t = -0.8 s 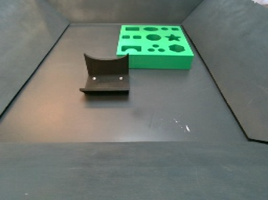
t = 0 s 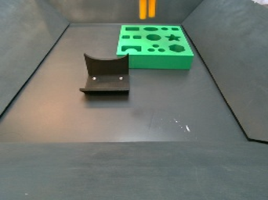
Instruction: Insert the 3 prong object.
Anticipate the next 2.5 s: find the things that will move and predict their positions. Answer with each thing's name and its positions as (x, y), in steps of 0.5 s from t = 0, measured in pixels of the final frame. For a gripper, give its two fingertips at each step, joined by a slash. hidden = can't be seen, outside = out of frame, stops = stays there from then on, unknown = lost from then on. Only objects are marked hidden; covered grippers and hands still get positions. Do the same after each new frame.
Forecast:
orange three-prong object: (147, 8) (155, 12) (157, 15) (158, 21) (158, 29) (158, 30)
robot gripper: outside (148, 2)/(168, 6) (151, 8)/(172, 13) (151, 17)/(171, 23) (150, 26)/(170, 31) (150, 27)/(170, 33)

